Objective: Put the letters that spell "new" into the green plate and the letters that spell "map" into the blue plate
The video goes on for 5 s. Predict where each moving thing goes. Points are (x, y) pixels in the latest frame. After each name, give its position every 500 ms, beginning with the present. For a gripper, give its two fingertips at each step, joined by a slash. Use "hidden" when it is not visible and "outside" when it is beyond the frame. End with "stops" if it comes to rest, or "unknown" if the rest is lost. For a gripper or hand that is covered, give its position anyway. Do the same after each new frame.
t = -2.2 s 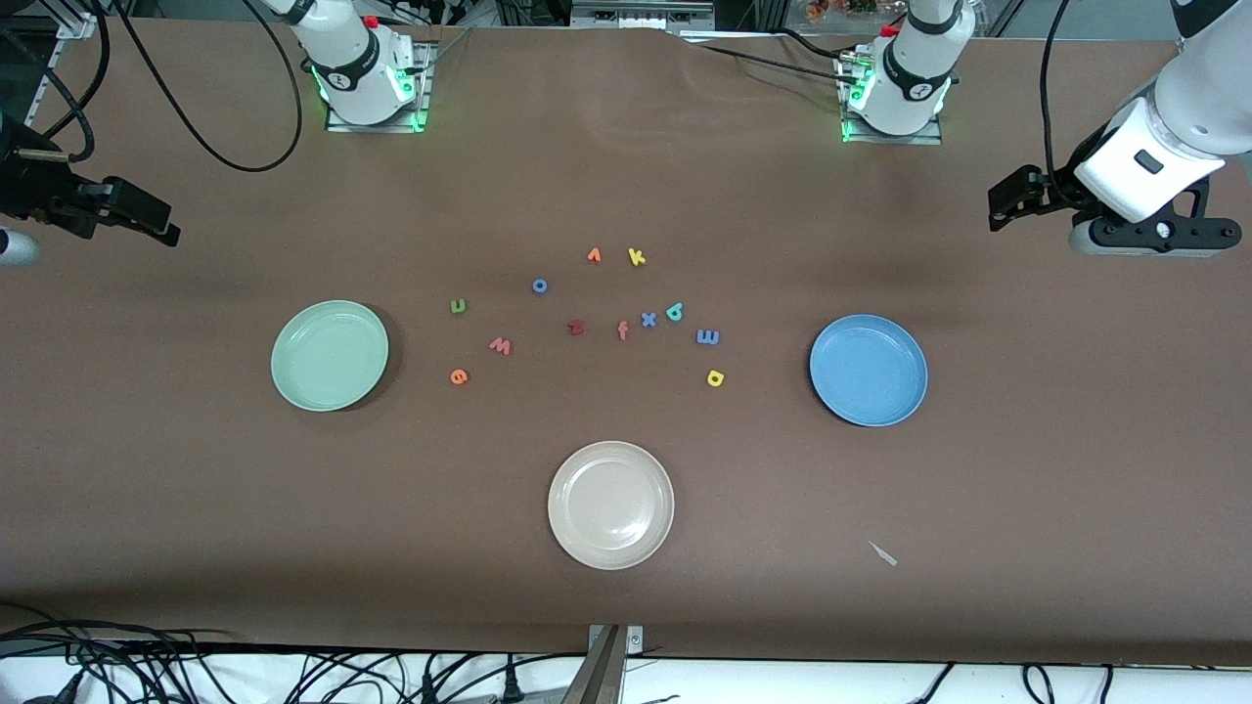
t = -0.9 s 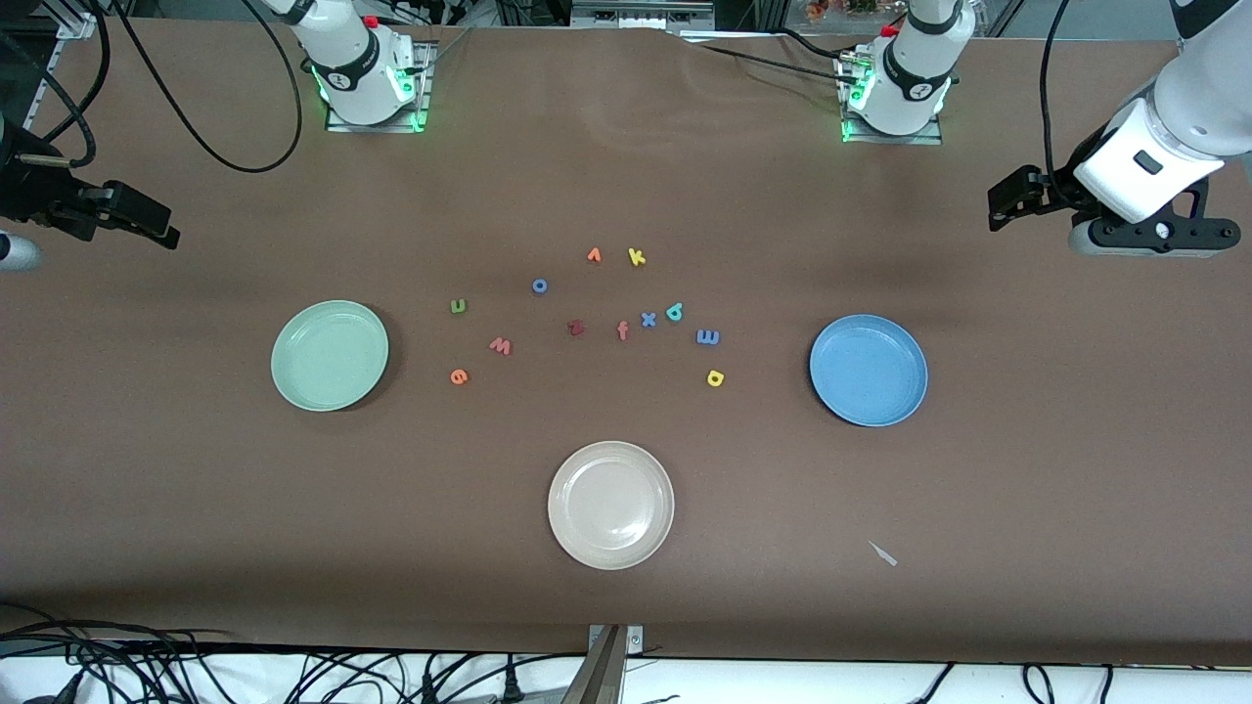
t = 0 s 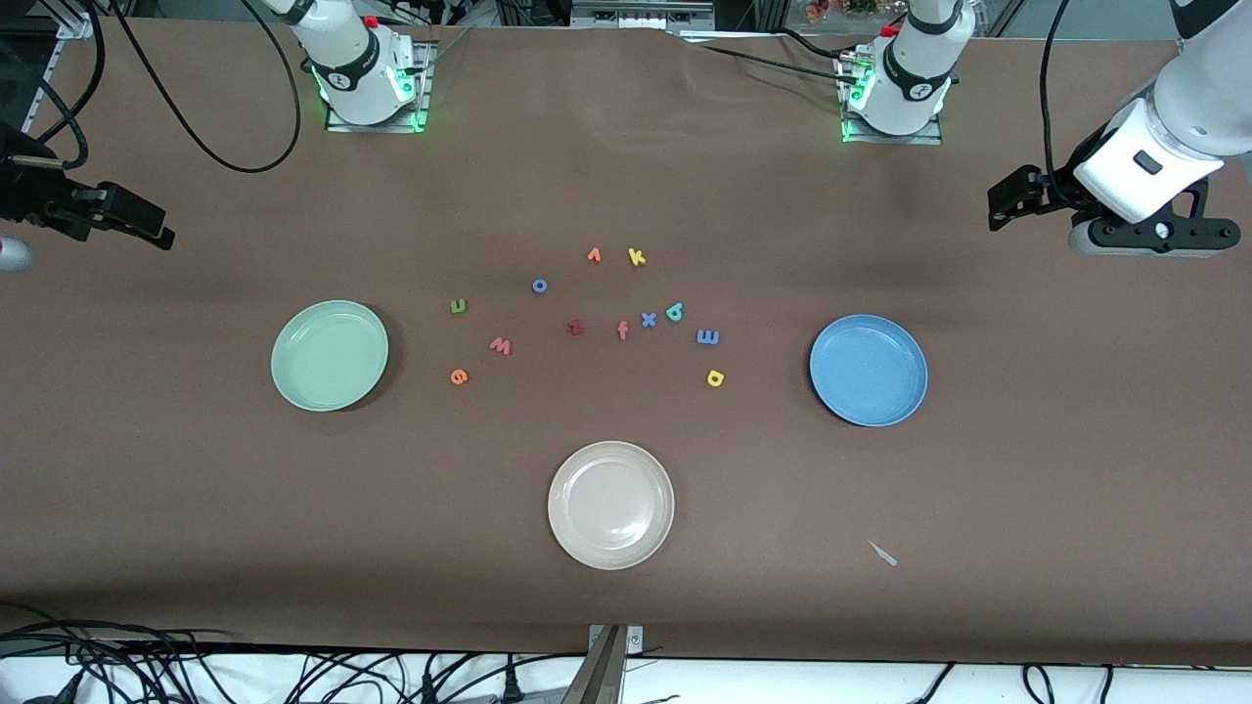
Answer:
robot's left gripper: (992, 223)/(1069, 225) (992, 223)/(1069, 225) (992, 223)/(1069, 225) (992, 223)/(1069, 225) (992, 223)/(1069, 225) (992, 223)/(1069, 225) (992, 223)/(1069, 224) (992, 223)/(1069, 224) (992, 223)/(1069, 224) (984, 224)/(1060, 227) (893, 285)/(955, 290)

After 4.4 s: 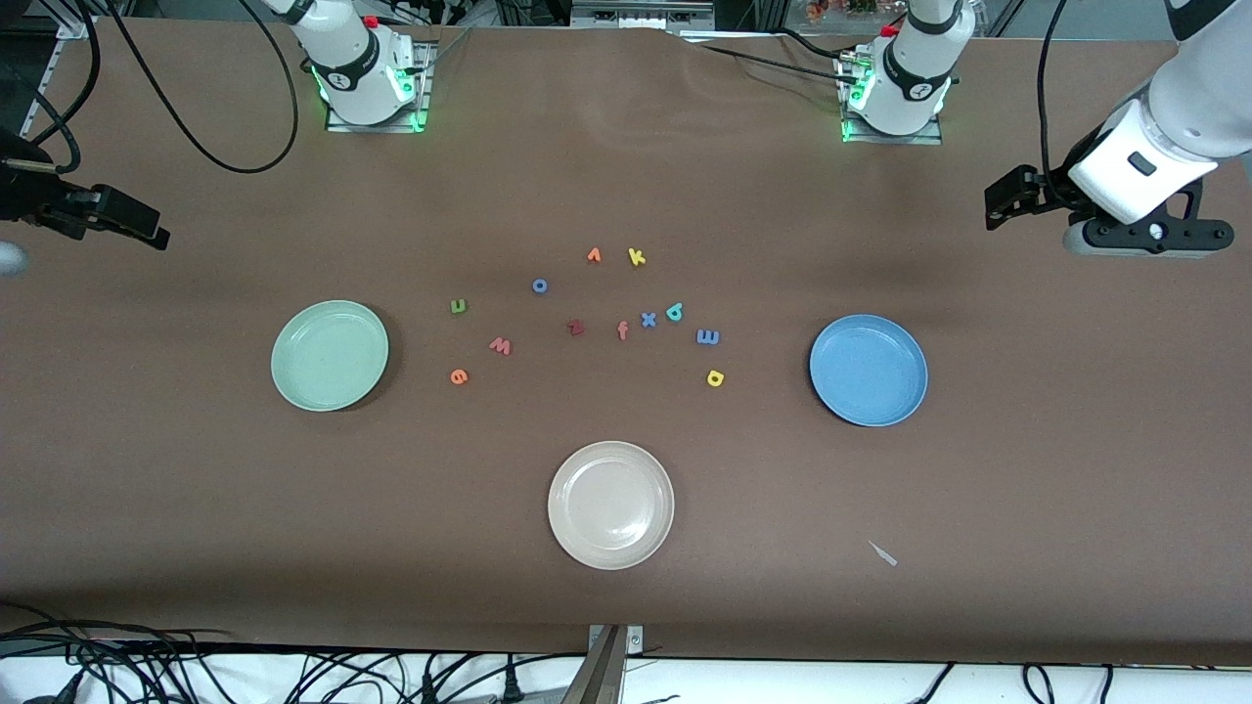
robot's left gripper: (990, 223)/(1066, 225) (909, 272)/(972, 277) (810, 326)/(866, 328) (724, 367)/(775, 362) (700, 362)/(750, 362) (687, 371)/(736, 372) (702, 377)/(730, 379) (708, 379)/(723, 380) (738, 384)/(754, 386) (843, 389)/(858, 395) (842, 373)/(877, 388)
robot's right gripper: (87, 233)/(163, 242) (91, 236)/(167, 245) (110, 247)/(184, 255) (208, 287)/(274, 287) (330, 319)/(395, 318) (398, 332)/(453, 330) (419, 290)/(469, 287) (427, 293)/(475, 286) (436, 302)/(478, 293) (445, 305)/(473, 298) (453, 305)/(466, 302)

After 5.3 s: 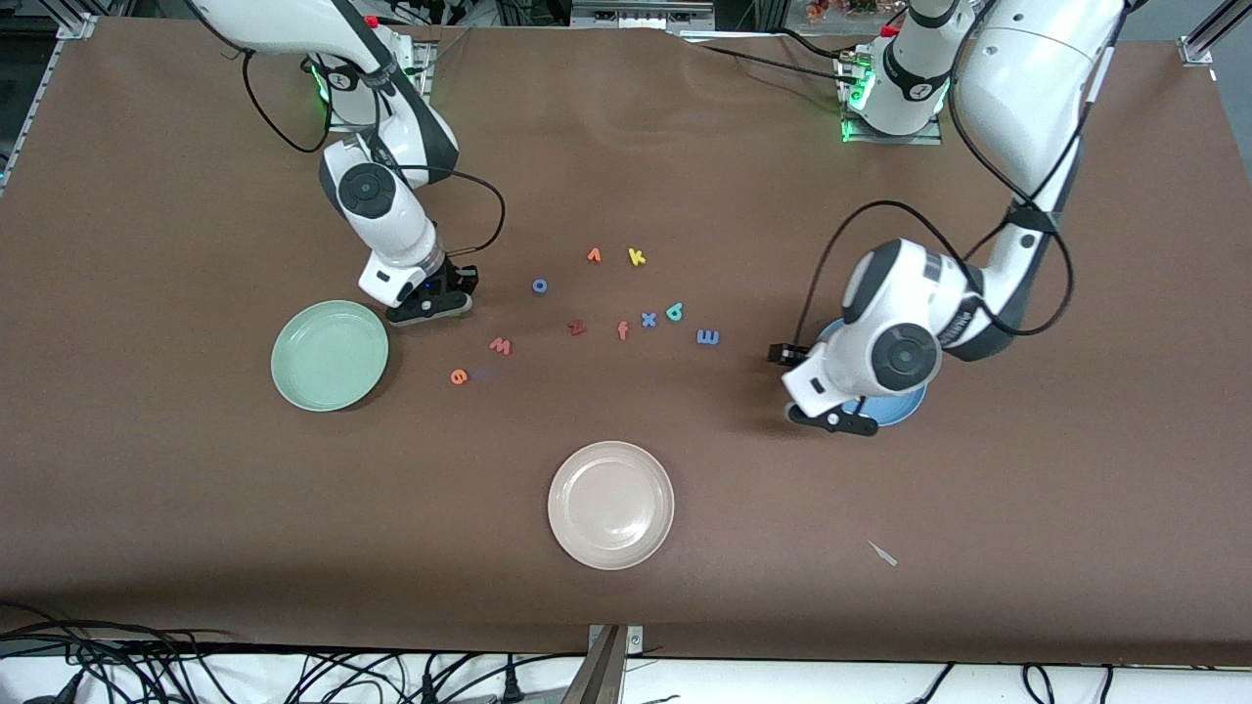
orange letter e: (460, 375) (460, 375) (460, 375) (460, 375) (460, 375) hidden hidden hidden (319, 362) hidden (299, 368)
blue letter m: (706, 336) hidden hidden hidden hidden hidden hidden hidden hidden hidden (839, 356)
robot's left gripper: (785, 358)/(837, 369) (711, 342)/(761, 325) (687, 360)/(717, 323) (688, 347)/(709, 310) (699, 342)/(705, 329) (698, 347)/(709, 324) (702, 342)/(709, 330) (730, 340)/(737, 328) (814, 350)/(826, 340) (815, 349)/(847, 331) (715, 318)/(758, 289)
robot's right gripper: (446, 308)/(460, 305) (374, 318)/(388, 314) (323, 327)/(352, 318) (372, 369)/(417, 356) (428, 390)/(467, 378) (446, 384)/(481, 375) (453, 384)/(477, 378) (454, 383)/(469, 379) (318, 362)/(335, 356) (309, 351)/(348, 339) (437, 347)/(476, 343)

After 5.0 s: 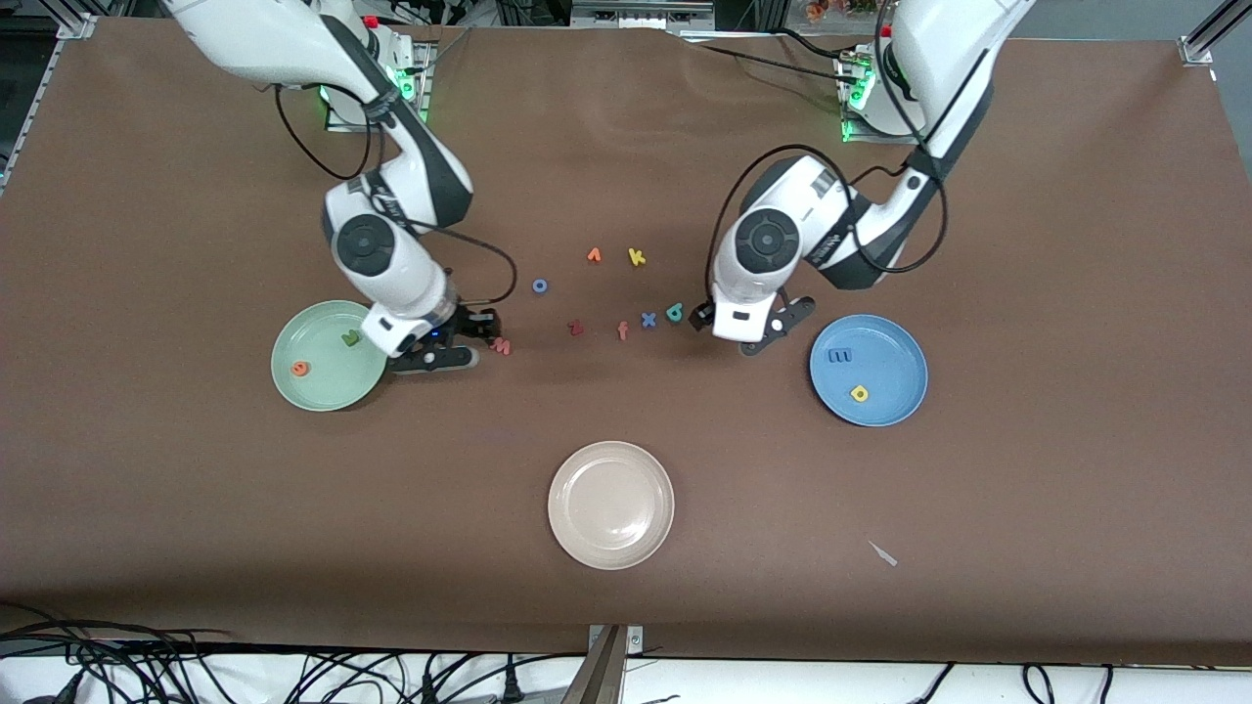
pink letter w: (501, 346) (501, 346) (501, 346) (501, 346) (501, 346) hidden (323, 368) stops
teal letter p: (675, 311) hidden hidden hidden hidden hidden hidden hidden hidden (861, 379) (861, 379)
robot's left gripper: (708, 318)/(750, 288) (657, 324)/(683, 289) (661, 323)/(682, 293) (664, 316)/(675, 301) (667, 317)/(678, 302) (741, 331)/(755, 317) (838, 355)/(857, 345) (835, 361)/(886, 343) (913, 340)/(981, 339) (1008, 268)/(1085, 278) (1002, 228)/(1078, 237)
robot's right gripper: (447, 345)/(486, 342) (473, 342)/(509, 348) (488, 345)/(522, 354) (496, 347)/(520, 354) (496, 349)/(515, 353) (412, 337)/(436, 339) (307, 336)/(338, 334) (282, 344)/(340, 340) (212, 289)/(282, 286) (149, 224)/(229, 220) (141, 229)/(221, 225)

